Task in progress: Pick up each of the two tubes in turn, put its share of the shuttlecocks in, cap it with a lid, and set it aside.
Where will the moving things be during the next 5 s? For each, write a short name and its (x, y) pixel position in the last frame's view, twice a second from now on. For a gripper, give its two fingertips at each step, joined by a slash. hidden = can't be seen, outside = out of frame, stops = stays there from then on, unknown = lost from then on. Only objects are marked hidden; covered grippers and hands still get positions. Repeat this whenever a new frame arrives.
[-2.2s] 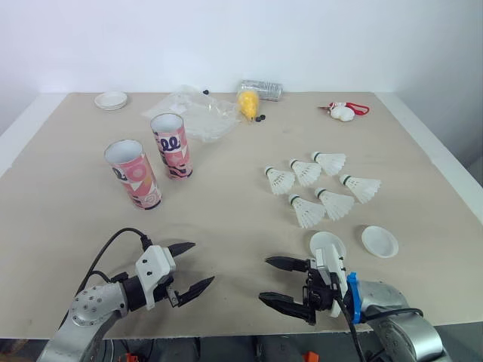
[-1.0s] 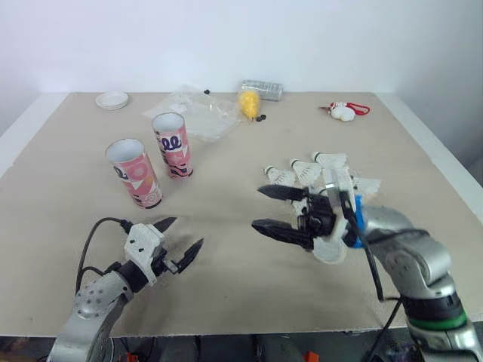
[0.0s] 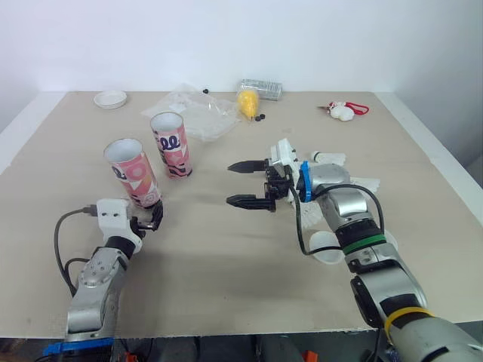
pink patterned tube: (134, 174) (132, 173) (129, 171) (146, 182) (191, 205) (222, 216) (234, 216) (243, 210) (245, 208) (246, 206) (246, 202)
white shuttlecock: (306, 210) (306, 210) (306, 210) (306, 210) (306, 210) (306, 210) (306, 210) (306, 210) (304, 208) (303, 198) (305, 167)
left gripper: (125, 196)/(161, 199) (125, 189)/(162, 192) (126, 185)/(160, 188) (142, 192)/(169, 204) (183, 211)/(193, 236) (210, 224)/(209, 250) (221, 224)/(220, 250) (229, 220)/(228, 246) (231, 218)/(231, 244) (232, 216)/(233, 243) (234, 212)/(234, 238)
right gripper: (227, 168)/(226, 201) (226, 165)/(224, 197) (227, 168)/(226, 201) (238, 169)/(235, 202) (273, 183)/(261, 213) (303, 208)/(281, 229) (309, 221)/(283, 235) (308, 211)/(281, 220) (302, 210)/(285, 215) (299, 202)/(294, 204) (306, 179)/(303, 182)

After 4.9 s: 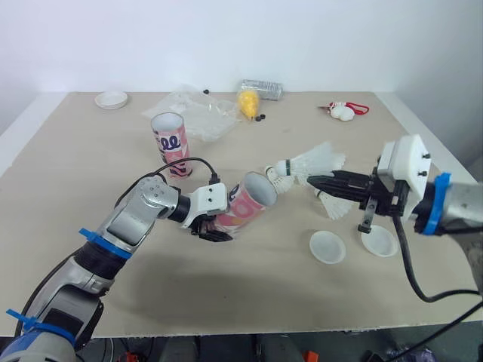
pink patterned tube: (244, 203) (250, 199) (239, 199) (229, 199) (222, 198) (221, 197) (223, 196) (229, 195) (237, 195) (239, 196) (247, 196)
white shuttlecock: (309, 164) (286, 177) hidden hidden hidden hidden hidden hidden hidden hidden hidden
white shuttlecock: (279, 179) (279, 179) (277, 179) (274, 179) (272, 178) (270, 176) (265, 165) (282, 135) (266, 167) hidden hidden
left gripper: (232, 213)/(233, 239) (238, 209)/(239, 235) (228, 208)/(229, 235) (219, 208)/(219, 234) (212, 207)/(213, 233) (211, 206)/(212, 232) (214, 205)/(214, 232) (219, 203)/(220, 230) (228, 204)/(228, 231) (229, 204)/(229, 231) (236, 205)/(236, 232)
right gripper: (310, 176)/(306, 179) (291, 191)/(288, 194) (286, 186)/(276, 192) (281, 182)/(263, 191) (274, 177)/(253, 186) (261, 173)/(249, 177) (260, 167)/(256, 170) (286, 147)/(282, 152) (273, 170)/(270, 183) (294, 142)/(284, 185) (346, 190)/(320, 206)

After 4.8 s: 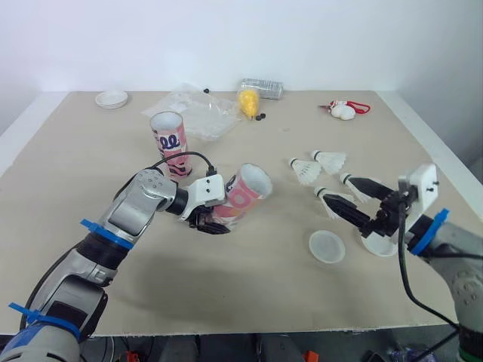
pink patterned tube: (241, 196) (254, 197) (256, 197) (255, 197) (254, 197) (256, 196) (257, 196) (257, 196) (257, 197) (259, 197) (261, 196)
white shuttlecock: (335, 203) (335, 203) (335, 203) (338, 165) (341, 127) (294, 163) (266, 185) (266, 186) hidden hidden (264, 180)
left gripper: (231, 204)/(231, 231) (244, 207)/(243, 233) (245, 207)/(244, 233) (245, 206)/(244, 233) (244, 206)/(243, 232) (246, 205)/(245, 232) (246, 204)/(245, 231) (245, 203)/(243, 230) (246, 205)/(244, 231) (252, 206)/(254, 231) (260, 206)/(266, 231)
right gripper: (348, 178)/(322, 196) (343, 209)/(318, 220) (337, 203)/(308, 208) (334, 170)/(317, 175) (330, 137)/(326, 143) (296, 145)/(299, 176) (281, 147)/(285, 184) (280, 155)/(281, 174) (259, 187)/(261, 192) (272, 184)/(273, 188) (294, 173)/(293, 177)

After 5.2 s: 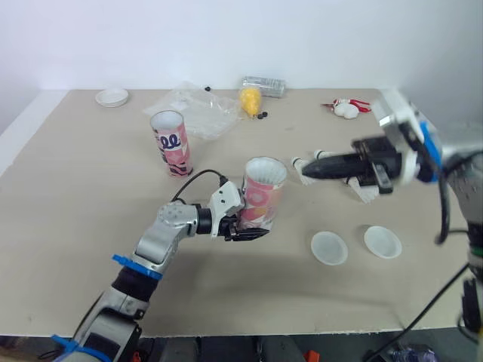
pink patterned tube: (262, 196) (255, 206) (257, 209) stops
white shuttlecock: (264, 180) (256, 194) (258, 199) (258, 199) (258, 199) (259, 198) (261, 196) hidden hidden hidden hidden
white plastic lid: (326, 247) (326, 247) (326, 247) (326, 247) (329, 245) (311, 221) (287, 191) (273, 181) (265, 184) stops
left gripper: (263, 207)/(270, 231) (257, 213)/(266, 236) stops
right gripper: (303, 168)/(301, 173) (325, 208)/(324, 218) (330, 214)/(328, 242) (326, 217)/(325, 243) (325, 227)/(323, 236) (304, 203)/(303, 208) (278, 170)/(278, 176) (263, 160)/(263, 166) (256, 164)/(256, 170) (255, 169)/(255, 175) (257, 151)/(261, 169)

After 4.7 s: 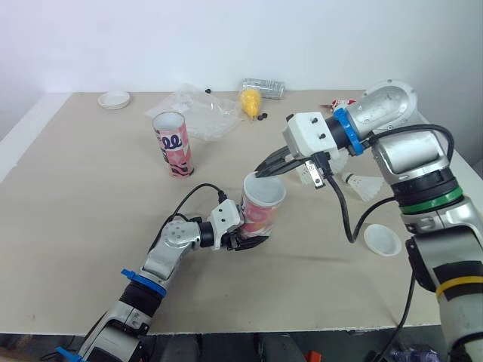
pink patterned tube: (260, 207) (260, 207) (260, 207) (258, 206) (259, 206) (260, 206) (259, 206) (258, 207) (255, 209) (252, 212) (247, 216)
white plastic lid: (264, 189) (263, 186) (263, 186) (260, 186) (261, 187) (262, 187) (263, 186) (261, 187) (258, 190) (255, 192) (249, 197)
left gripper: (260, 213)/(269, 237) (260, 213)/(269, 236) (260, 213)/(269, 235) (260, 213)/(268, 235) (260, 213)/(268, 236) (259, 211)/(268, 238) (253, 209)/(263, 241) (245, 211)/(255, 244) (238, 214)/(248, 248) (232, 216)/(241, 251) (225, 215)/(234, 248)
right gripper: (254, 170)/(255, 176) (258, 137)/(265, 164) (258, 174)/(260, 179) (250, 189)/(251, 193) (262, 163)/(263, 167) (285, 160)/(284, 170) (297, 191)/(293, 216) (275, 211)/(270, 243) (265, 212)/(259, 245) (255, 212)/(248, 246) (250, 215)/(241, 251)

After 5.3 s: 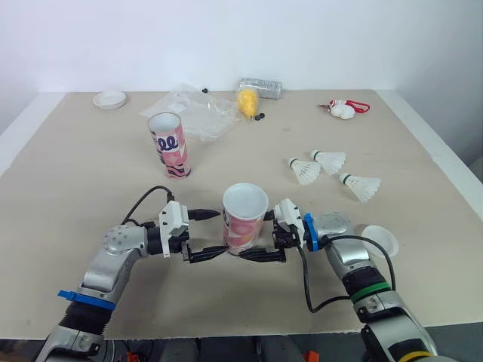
pink patterned tube: (244, 219) (240, 219) (235, 222) (253, 201) (383, 153) (417, 176) (451, 200) (449, 203) (447, 207) stops
white plastic lid: (245, 201) (242, 201) (237, 205) (258, 179) (411, 128) (443, 154) (476, 180) (476, 183) (476, 186) (476, 187) (480, 190)
left gripper: (220, 213)/(230, 247) (218, 221)/(226, 257) (217, 224)/(224, 262) (220, 222)/(227, 260) (241, 212)/(251, 249) (254, 207)/(264, 246) (266, 203)/(278, 243) (266, 204)/(277, 243) (266, 206)/(276, 243) (257, 201)/(269, 237) (205, 185)/(227, 205)
right gripper: (247, 217)/(238, 254) (241, 218)/(230, 253) (235, 223)/(226, 253) (242, 212)/(233, 234) (362, 167)/(340, 177) (397, 187)/(374, 196) (432, 207)/(408, 215) (436, 221)/(405, 225) (440, 235)/(401, 234) (403, 225)/(371, 245) (299, 191)/(285, 222)

